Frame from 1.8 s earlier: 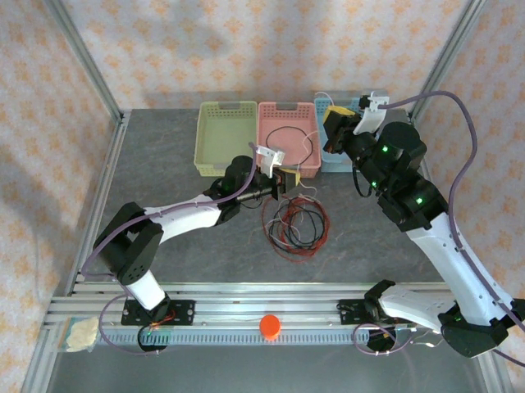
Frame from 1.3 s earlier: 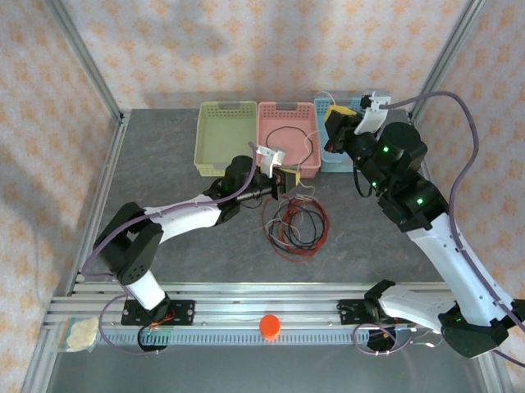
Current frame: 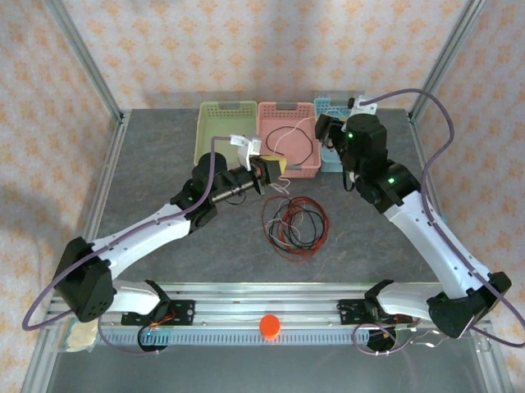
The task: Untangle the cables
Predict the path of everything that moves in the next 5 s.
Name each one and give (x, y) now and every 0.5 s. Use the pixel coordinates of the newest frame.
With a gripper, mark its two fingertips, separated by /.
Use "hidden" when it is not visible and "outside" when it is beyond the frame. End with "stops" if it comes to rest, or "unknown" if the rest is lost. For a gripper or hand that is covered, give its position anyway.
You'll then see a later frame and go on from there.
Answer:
white cable: (285, 160) (258, 158) (253, 145) (250, 136) (248, 134) (247, 133) stops
robot's left gripper: (285, 160)/(285, 160) (258, 138)/(259, 138) (243, 123)/(243, 123) (237, 114)/(237, 114) (239, 113)/(239, 113) (238, 107)/(238, 107) stops
robot's right gripper: (325, 117)/(342, 120) (345, 127)/(366, 136) (300, 162)/(319, 157) (280, 173)/(294, 164) (271, 169)/(281, 161) (269, 172)/(281, 153) (263, 170)/(268, 155) (258, 166)/(261, 152) (257, 164)/(260, 152) (256, 162)/(259, 152) (258, 157)/(259, 155)

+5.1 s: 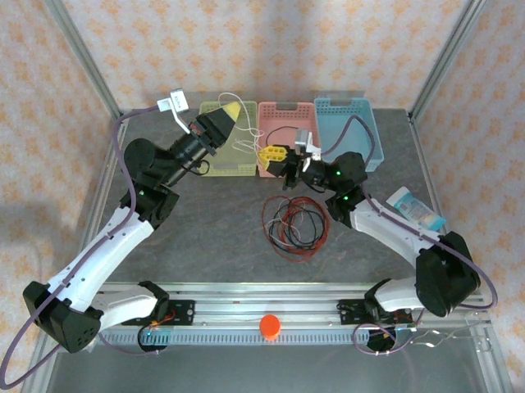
white cable: (245, 130) (244, 131) (225, 133) (243, 131) (247, 126) (238, 123) (234, 129) (233, 134) stops
robot's left gripper: (237, 104)/(237, 104) (229, 105)/(229, 105) (186, 99)/(186, 99) (196, 98)/(196, 98) (217, 104)/(217, 104) (217, 102)/(218, 102) (214, 126)/(225, 122) (202, 132)/(223, 125) (236, 185)/(255, 184) (259, 210)/(275, 210) (263, 212)/(279, 212)
robot's right gripper: (259, 155)/(259, 155) (271, 163)/(271, 163) (302, 158)/(302, 158) (329, 158)/(329, 158) (309, 131)/(309, 131) (257, 117)/(257, 117) (247, 130)/(254, 131) (260, 131)/(273, 132) (299, 185)/(311, 185) (298, 224)/(304, 223) (294, 230)/(300, 230)

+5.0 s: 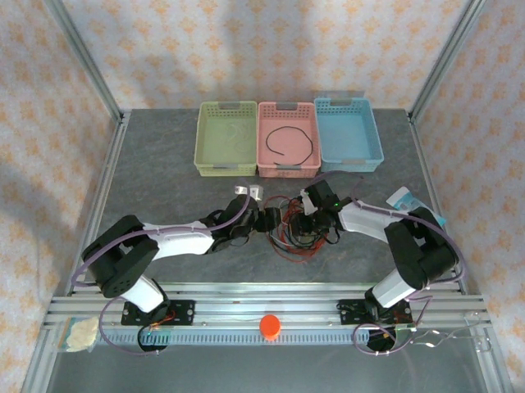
white cable: (285, 225) (286, 223) (288, 215) (280, 169) (283, 156) (281, 150) (264, 145) (241, 129) (238, 133) stops
robot's left gripper: (263, 212)/(279, 212) (262, 214)/(279, 214) (262, 213)/(281, 213) (260, 217)/(280, 217) (252, 213)/(272, 213) (233, 185)/(253, 182) (203, 175)/(223, 168) (195, 169)/(212, 161) (190, 163)/(206, 152) (190, 168)/(207, 157) (213, 178)/(235, 171)
robot's right gripper: (294, 230)/(300, 230) (296, 226)/(296, 226) (295, 197)/(295, 197) (300, 167)/(300, 167) (306, 155)/(306, 155) (298, 151)/(298, 151) (271, 140)/(271, 140) (243, 118)/(243, 118) (232, 121)/(232, 121) (233, 127)/(238, 127) (260, 136)/(264, 137)

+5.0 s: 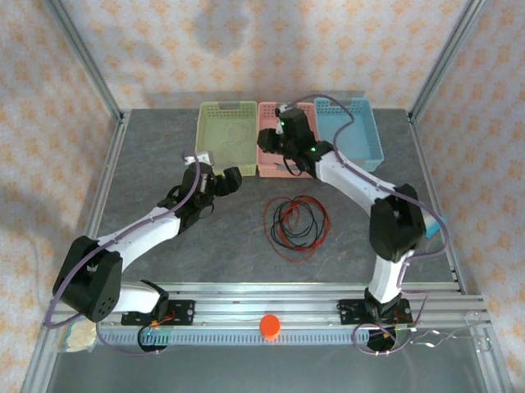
black cable: (294, 225) (294, 225) (294, 225) (294, 225) (294, 225) (294, 225) (294, 214) (298, 187) (306, 159) (308, 144) (300, 127)
robot's left gripper: (213, 178)/(236, 172) (242, 201)/(265, 202) (264, 219)/(286, 224) (263, 225)/(283, 228) (263, 225)/(284, 228) (263, 225)/(284, 228) (255, 202)/(276, 203) (255, 186)/(274, 189) (263, 160)/(282, 163) (254, 149)/(274, 153) (242, 131)/(262, 129)
robot's right gripper: (260, 137)/(265, 138) (300, 174)/(304, 175) (314, 208)/(317, 208) (316, 223)/(318, 223) (317, 227)/(320, 227) (318, 227)/(318, 228) (318, 205)/(318, 205) (323, 181)/(323, 181) (332, 147)/(332, 147) (336, 139)/(336, 139) (323, 109)/(323, 109)

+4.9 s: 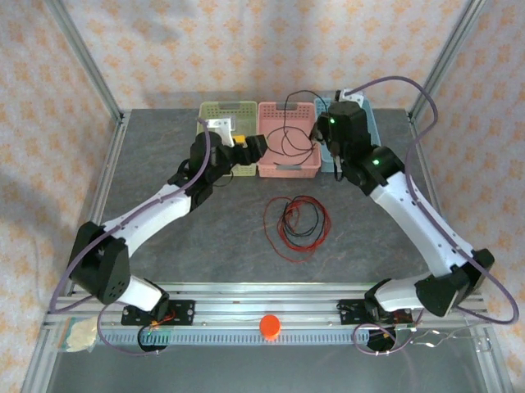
black cable: (302, 127) (293, 127) (284, 128) (283, 133) (285, 138) stops
robot's left gripper: (244, 137)/(264, 136) (245, 120)/(265, 116) (246, 131)/(266, 125) (243, 144)/(263, 138) (243, 145)/(265, 143) (246, 184)/(268, 186) (247, 215)/(267, 214) (218, 214)/(234, 207) (206, 214)/(220, 205) (208, 216)/(223, 207) (215, 205)/(230, 197)
robot's right gripper: (326, 116)/(326, 116) (310, 97)/(310, 97) (290, 110)/(290, 110) (296, 129)/(301, 131) (300, 132)/(305, 134) (299, 162)/(304, 163) (304, 199)/(309, 200) (263, 215)/(269, 215) (261, 220)/(268, 221) (263, 221)/(266, 221) (268, 217)/(268, 217)

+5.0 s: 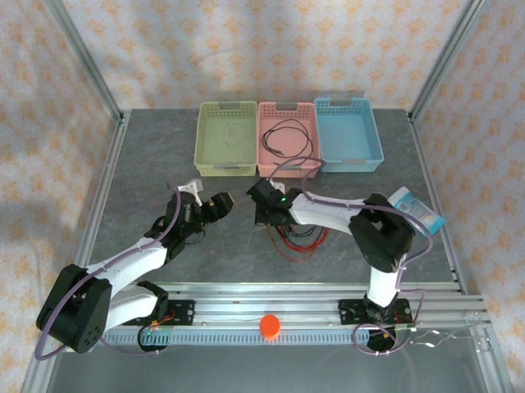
red cable: (292, 228) (293, 219) (293, 218) (294, 216) (290, 204) (284, 189) (279, 175) (277, 174) (277, 176) (276, 174) (282, 164)
robot's left gripper: (215, 205)/(230, 197) (240, 203)/(254, 202) (270, 208)/(279, 210) (278, 202)/(280, 202) (278, 188)/(278, 188) (282, 159)/(282, 159) (274, 127)/(274, 127) (276, 140)/(277, 140) (276, 156)/(276, 157) (277, 159)/(277, 159) (271, 155)/(279, 171)
robot's right gripper: (268, 216)/(268, 216) (272, 194)/(272, 194) (274, 190)/(274, 190) (274, 188)/(274, 188) (289, 171)/(303, 177) (310, 156)/(341, 162) (311, 156)/(342, 153) (298, 159)/(325, 139) (292, 150)/(313, 126) (295, 140)/(299, 135) (312, 133)/(312, 133)

